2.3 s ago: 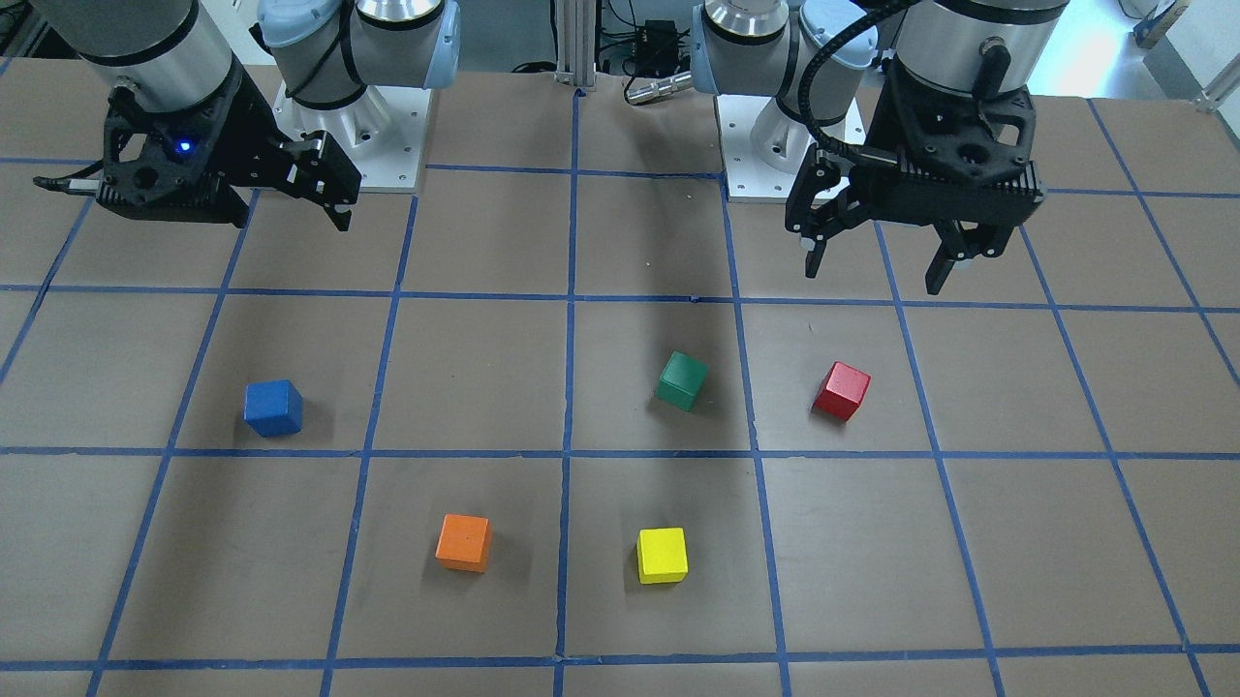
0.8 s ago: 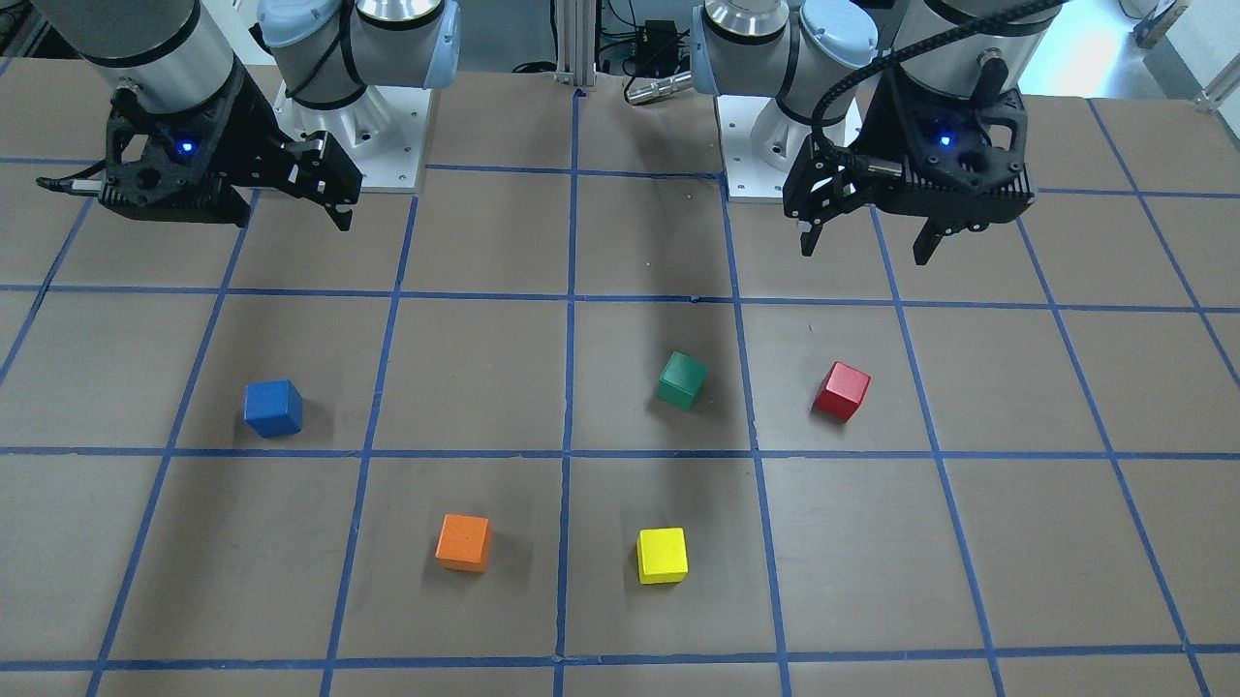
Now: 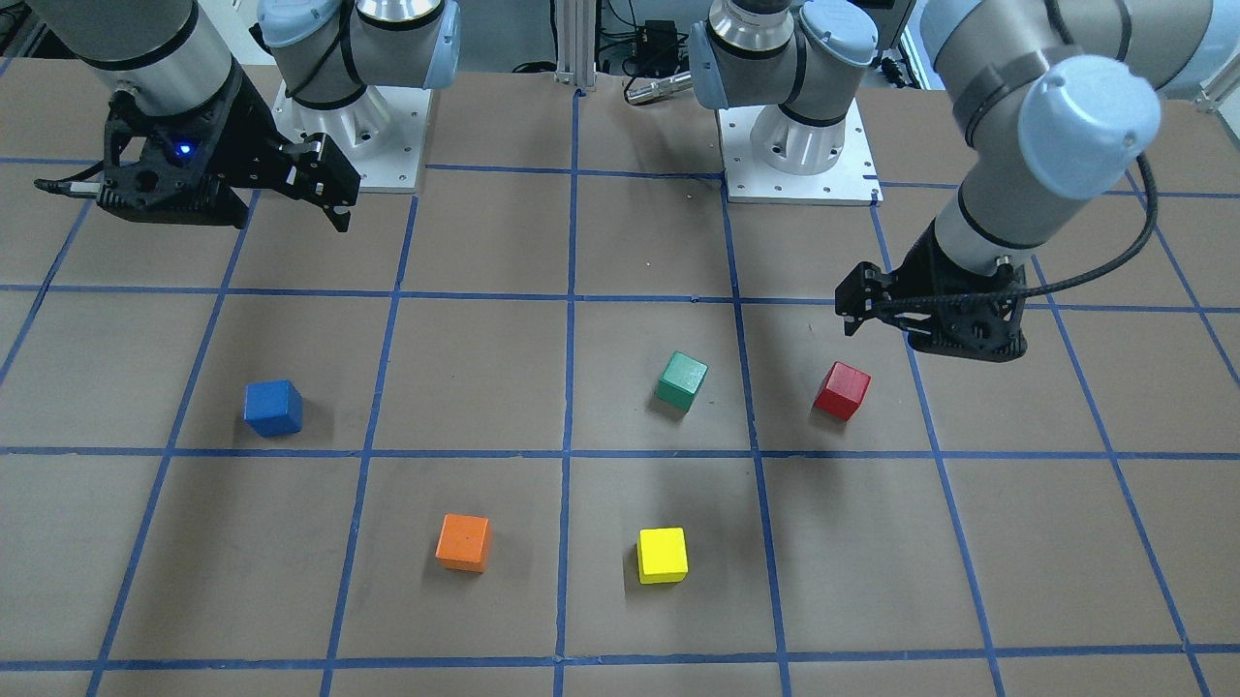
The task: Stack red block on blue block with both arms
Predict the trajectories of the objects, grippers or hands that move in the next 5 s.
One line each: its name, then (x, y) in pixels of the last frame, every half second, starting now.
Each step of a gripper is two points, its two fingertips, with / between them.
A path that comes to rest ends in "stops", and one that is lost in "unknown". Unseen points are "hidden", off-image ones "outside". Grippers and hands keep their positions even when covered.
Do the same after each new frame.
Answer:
red block: (841, 389) (841, 389) (841, 389) (841, 389) (771, 405) (701, 421) (622, 435) (587, 445) (571, 453) stops
robot's left gripper: (931, 336)/(850, 326) (882, 381)/(814, 365) (866, 394)/(803, 375) (853, 406)/(816, 396) (832, 421)/(791, 414) (735, 432)/(691, 428) (634, 441)/(593, 438) (592, 465)/(551, 462) (598, 461)/(535, 457) (666, 448)/(590, 439) (807, 392)/(722, 375)
robot's right gripper: (343, 225)/(250, 221) (342, 228)/(249, 225) (343, 228)/(250, 225) (342, 227)/(249, 223) (343, 227)/(249, 223) (343, 224)/(249, 221) (342, 224)/(249, 221) (342, 224)/(249, 220) (344, 225)/(250, 222) (346, 228)/(253, 225) (349, 268)/(257, 263)

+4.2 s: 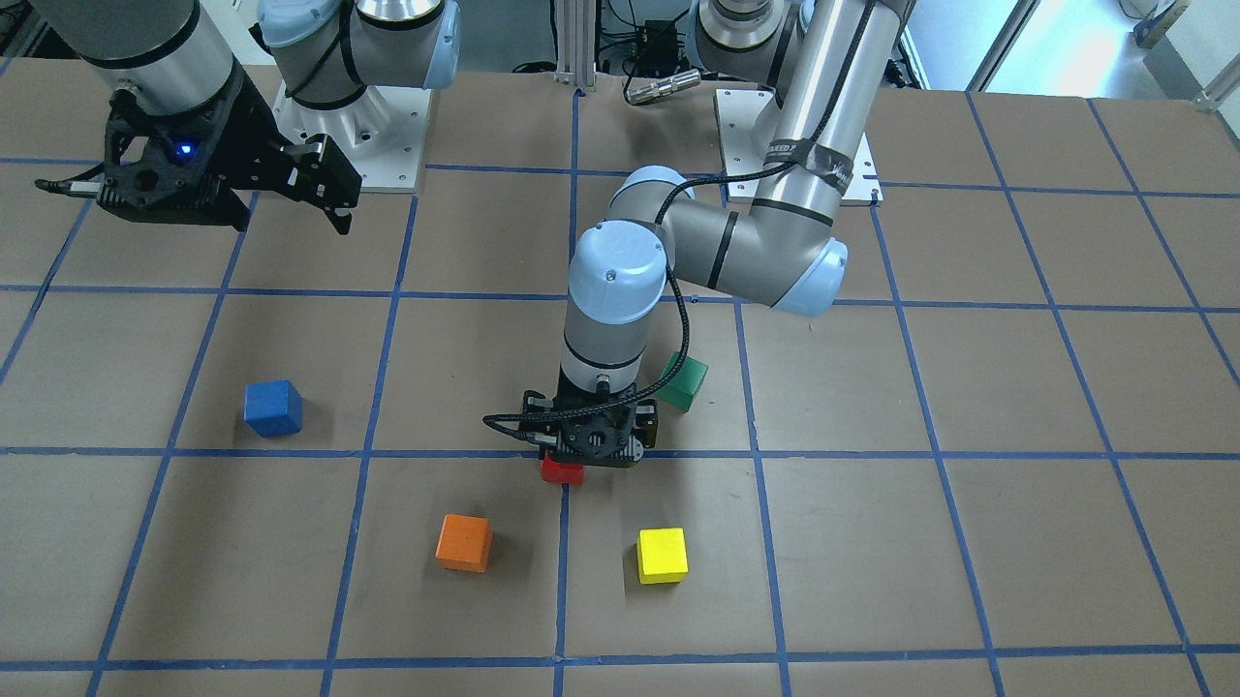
red block: (564, 457) (564, 457) (564, 457) (564, 457) (564, 457) (564, 457) (564, 457) (567, 457) (571, 457) (558, 452) (497, 432)
robot's left gripper: (619, 459)/(546, 454) (734, 429)/(654, 414) (850, 344)/(759, 325) (895, 244)/(793, 227) (887, 238)/(789, 224) (901, 235)/(802, 223) stops
robot's right gripper: (344, 227)/(251, 224) (348, 236)/(256, 232) (365, 304)/(273, 297) (469, 379)/(382, 375) (555, 412)/(475, 412) (579, 426)/(504, 427) (591, 436)/(519, 439) (603, 437)/(534, 440) (602, 440)/(544, 443) (591, 444)/(550, 446) (541, 429)/(496, 429)

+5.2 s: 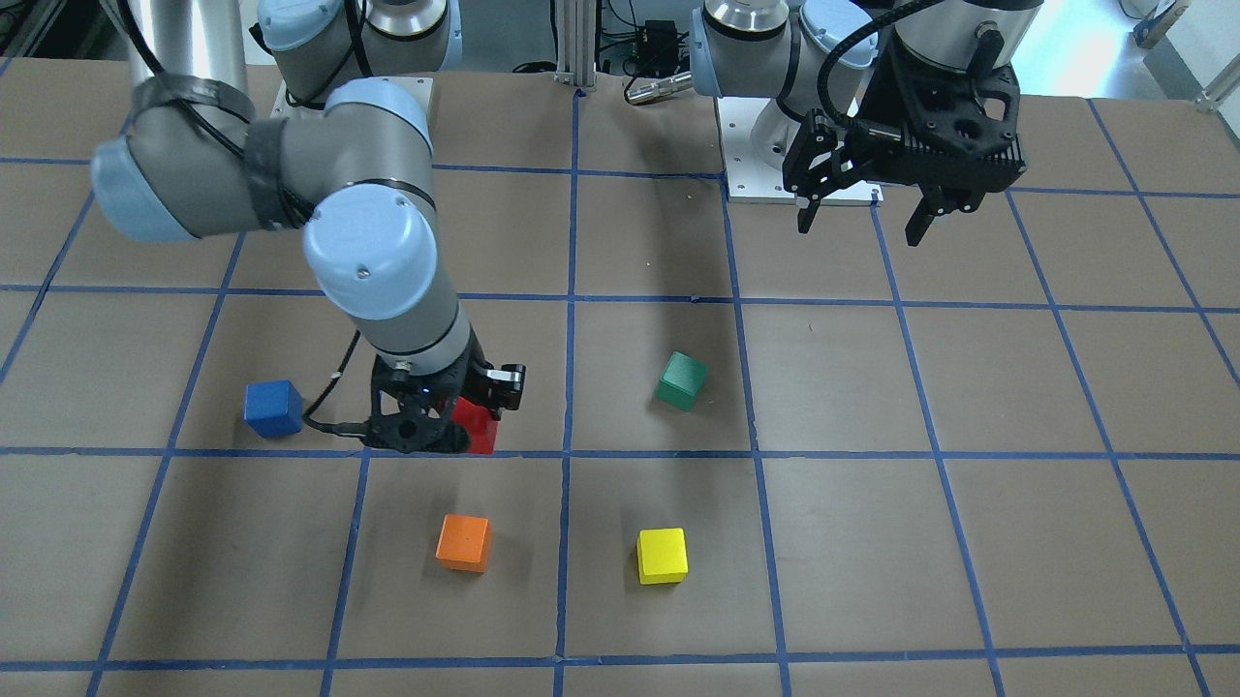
red block: (473, 424) (401, 398) (330, 371) (258, 345) (253, 361) (247, 378) (242, 395) (247, 394) (252, 392) stops
robot's right gripper: (497, 411)/(451, 408) (383, 338)/(335, 334) (322, 315)/(275, 313) (284, 329)/(238, 334) (273, 355)/(228, 360) (274, 367)/(229, 371) (269, 381)/(224, 386) (280, 381)/(236, 387) stops

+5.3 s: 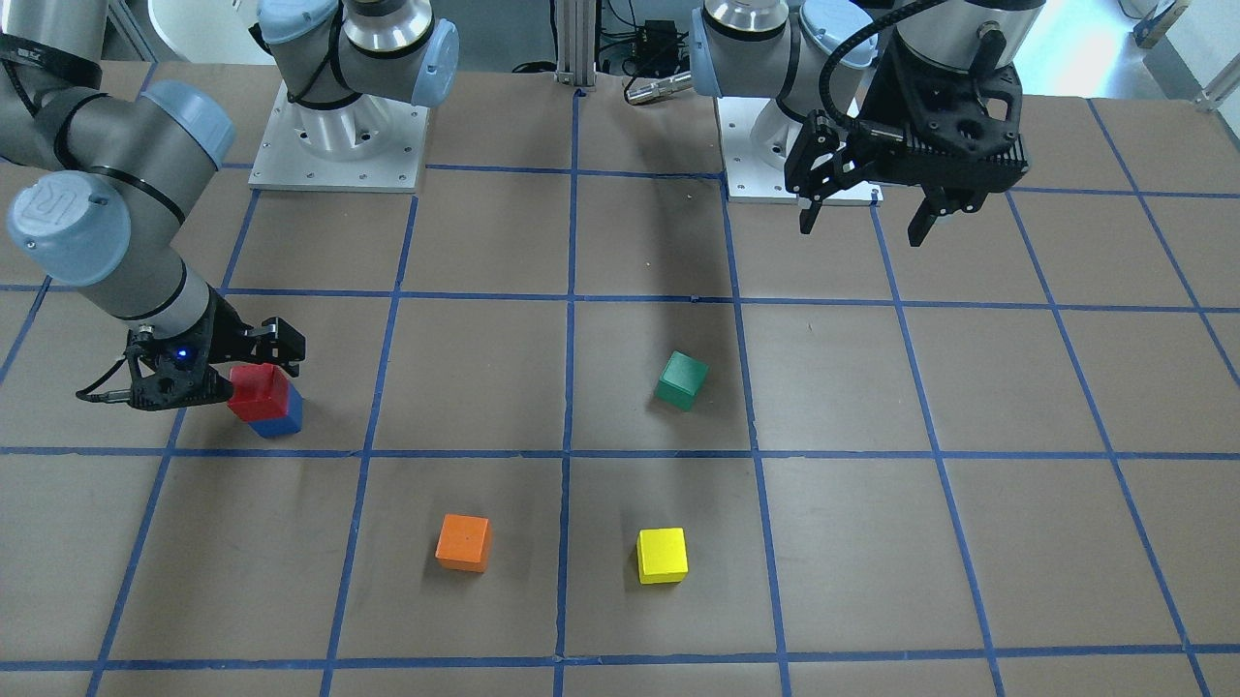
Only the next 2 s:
robot's right gripper: (291, 372)/(221, 381) (256, 316)/(173, 325) (283, 244)/(191, 248) (308, 231)/(215, 233) (315, 217)/(222, 215)

